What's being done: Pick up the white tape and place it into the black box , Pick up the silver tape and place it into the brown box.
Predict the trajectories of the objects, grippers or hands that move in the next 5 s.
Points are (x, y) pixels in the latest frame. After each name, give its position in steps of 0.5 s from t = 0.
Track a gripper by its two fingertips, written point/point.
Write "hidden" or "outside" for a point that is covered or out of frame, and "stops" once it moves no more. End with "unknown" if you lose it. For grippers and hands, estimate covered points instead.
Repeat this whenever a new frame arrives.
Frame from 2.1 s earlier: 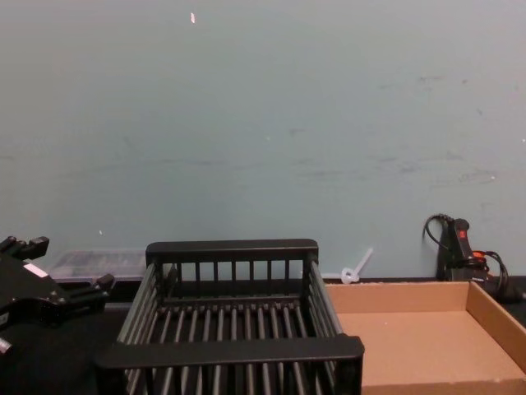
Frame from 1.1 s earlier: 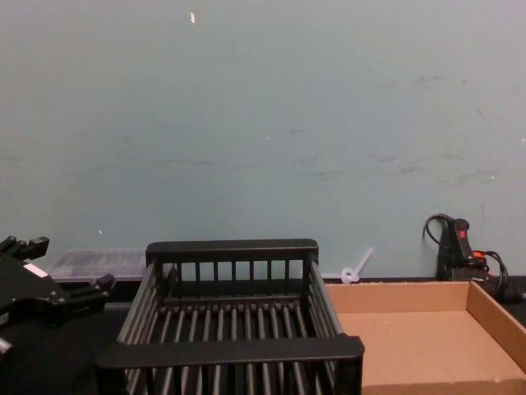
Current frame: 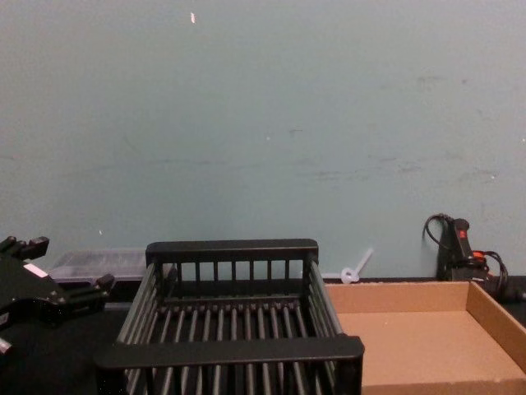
white tape roll: hidden hidden hidden hidden hidden hidden (438, 288) (366, 274) (306, 269) (293, 303) (280, 336)
right gripper: outside outside outside outside outside outside (454, 264)/(461, 258) (383, 251)/(390, 246) (322, 242)/(330, 236) (308, 246)/(323, 236) (293, 250)/(315, 236)

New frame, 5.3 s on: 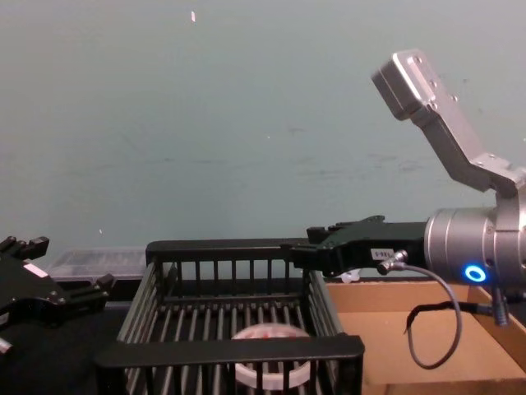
right gripper: (284, 253)/(310, 236) (291, 250)/(330, 228) (298, 247)/(350, 220) (364, 313)/(414, 276) (433, 371)/(477, 328) (497, 393)/(524, 354) outside outside outside outside outside

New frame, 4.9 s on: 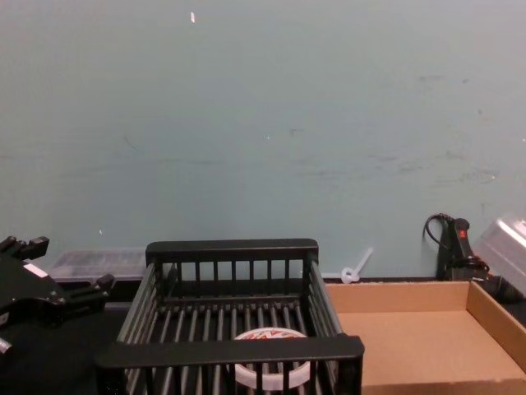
silver tape roll: hidden hidden hidden hidden hidden (431, 356) (436, 339) (443, 317) (454, 340) (466, 347) (468, 347)
right gripper: outside outside outside outside outside (430, 339)/(444, 330) (436, 323)/(450, 315) (445, 303)/(457, 297) (440, 301)/(462, 292) (430, 306)/(470, 288) (437, 299)/(486, 277)

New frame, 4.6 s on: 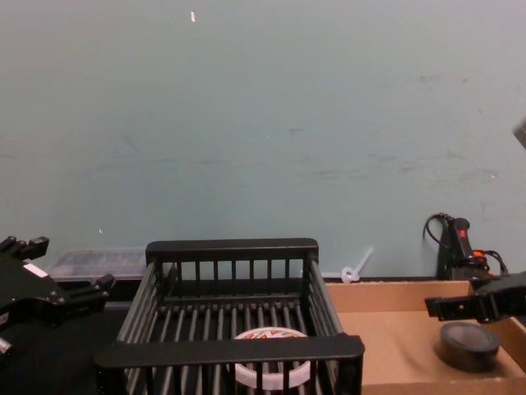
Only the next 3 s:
right gripper: (427, 307)/(472, 287) (439, 297)/(490, 274) (451, 288)/(508, 261) (463, 278)/(524, 248) (478, 288)/(524, 258) stops

